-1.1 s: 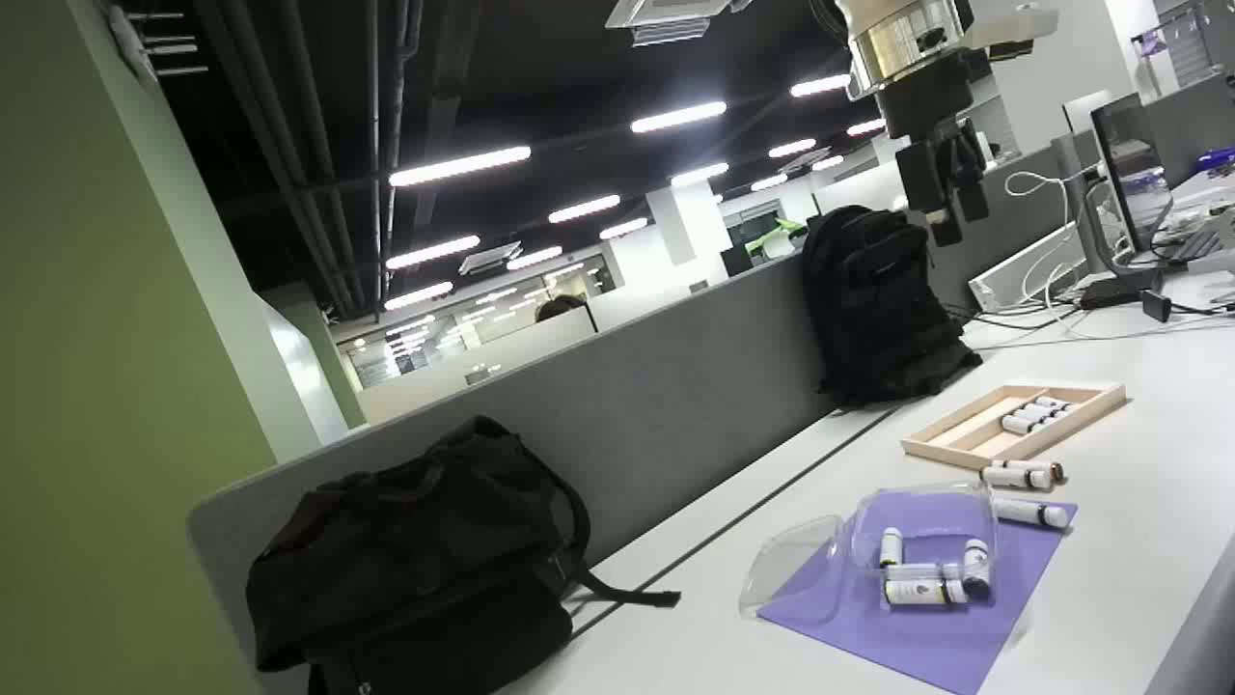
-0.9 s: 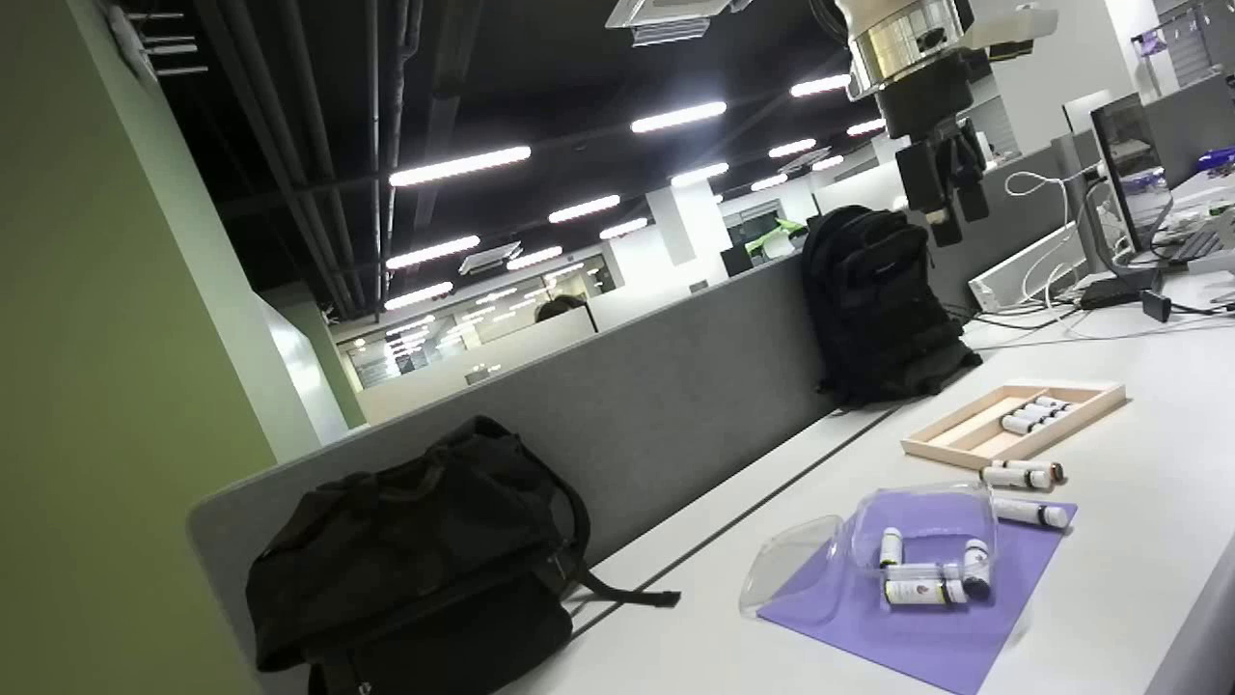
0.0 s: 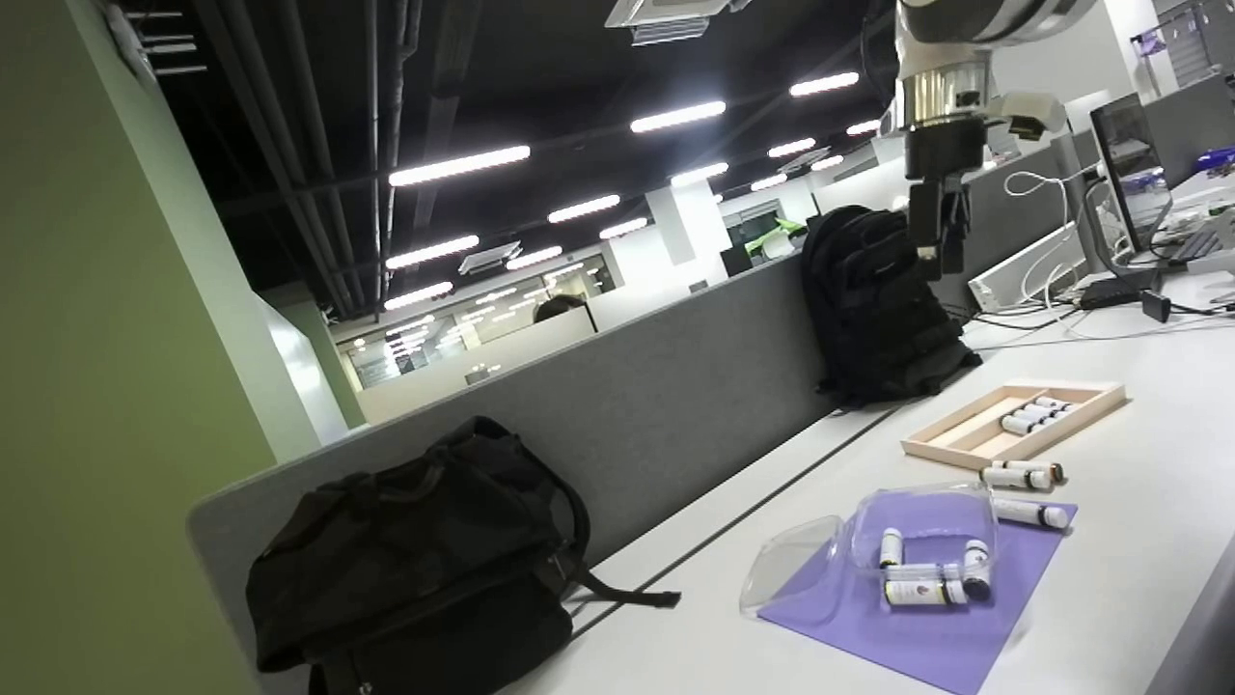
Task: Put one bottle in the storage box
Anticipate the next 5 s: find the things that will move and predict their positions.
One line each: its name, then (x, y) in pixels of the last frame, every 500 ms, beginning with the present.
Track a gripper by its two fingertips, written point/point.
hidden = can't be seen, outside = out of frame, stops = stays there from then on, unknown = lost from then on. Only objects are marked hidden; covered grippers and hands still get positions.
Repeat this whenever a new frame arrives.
small white bottle: (1030, 512) (1030, 512) (1030, 512) (1030, 512) (1030, 512) (1030, 512) (1030, 512) (1034, 511) (1037, 510) (1020, 500) (990, 483)
gripper: (949, 273)/(931, 280) (965, 308)/(947, 310) (1008, 333)/(985, 336) (1105, 422)/(1067, 424) (1083, 467)/(1047, 477) (1058, 481)/(1022, 495) (1042, 494)/(1003, 508) (1049, 503)/(1013, 521) (1046, 510)/(1028, 520) (1044, 510)/(1027, 520) (1001, 486)/(985, 493)

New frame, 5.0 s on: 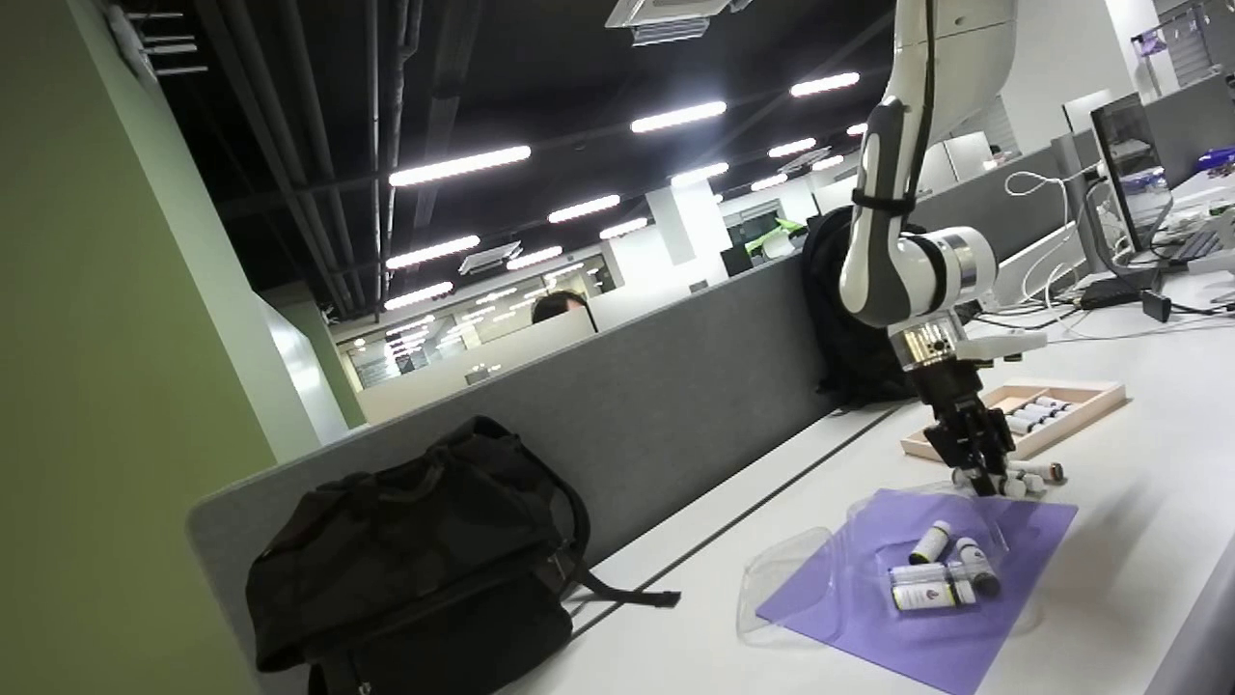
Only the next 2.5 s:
small white bottle: (990, 483) (945, 445) (925, 461) (906, 481) (915, 536) (918, 555)
gripper: (1001, 486)/(985, 493) (953, 451)/(938, 453) (919, 452)/(908, 454) (914, 489)/(908, 491) (917, 516)/(912, 521) (891, 465)/(882, 468)

